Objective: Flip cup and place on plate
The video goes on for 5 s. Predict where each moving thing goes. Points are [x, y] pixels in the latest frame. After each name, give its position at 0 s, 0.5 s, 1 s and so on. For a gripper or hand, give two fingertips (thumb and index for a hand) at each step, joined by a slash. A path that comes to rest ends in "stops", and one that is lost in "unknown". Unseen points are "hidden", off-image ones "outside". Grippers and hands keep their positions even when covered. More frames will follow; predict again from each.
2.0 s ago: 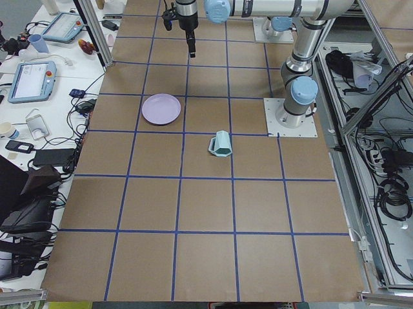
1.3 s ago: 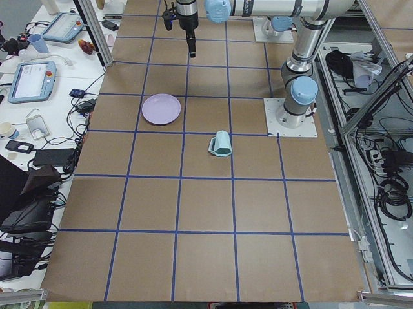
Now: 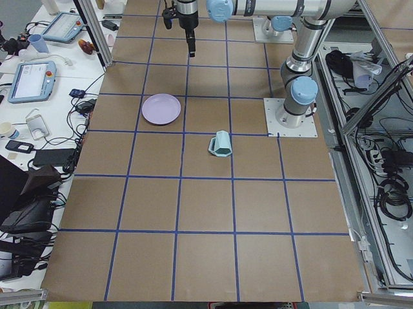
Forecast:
robot's left gripper: [192, 58]/[190, 45] [192, 61]/[189, 48] [191, 75]/[187, 61] [195, 94]/[191, 77] [200, 116]/[198, 97] [212, 139]/[209, 119] [217, 151]/[214, 132] [219, 156]/[216, 137] [221, 154]/[217, 136] [223, 153]/[219, 136] [224, 151]/[220, 134]

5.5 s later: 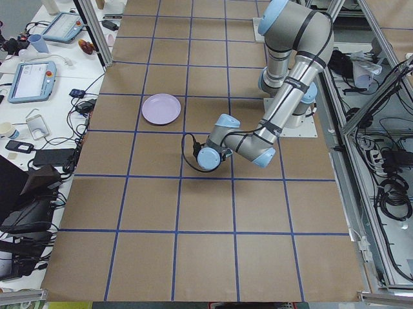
mint green faceted cup: [221, 144] [221, 146] [219, 146] [216, 144] [203, 130] [188, 115] [175, 102] [165, 95] [159, 95] [154, 96] [155, 100]
robot's left gripper: [223, 147]/[221, 138] [223, 146]/[221, 140] [219, 142]/[218, 140] [212, 135]/[211, 133] [201, 124]/[200, 122] [189, 110]/[188, 109] [176, 95]/[176, 93] [166, 89]/[166, 87] [159, 92]/[158, 90] [155, 93]/[155, 92] [159, 96]/[158, 95]

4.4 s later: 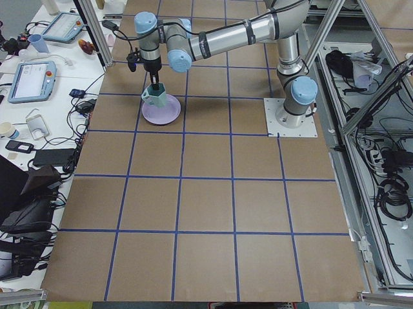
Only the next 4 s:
mint green faceted cup: [154, 95] [155, 100] [158, 103] stops
human hand: outside outside outside outside outside outside outside [45, 135]/[52, 141] [63, 136]/[69, 138]
robot's left gripper: [155, 93]/[155, 91] [158, 95]/[158, 94] [160, 99]/[160, 97] [161, 99]/[160, 89] [161, 92]/[161, 80] [171, 80]/[170, 67] [181, 68]/[180, 55] [184, 62]/[184, 49] [185, 62]/[185, 50]

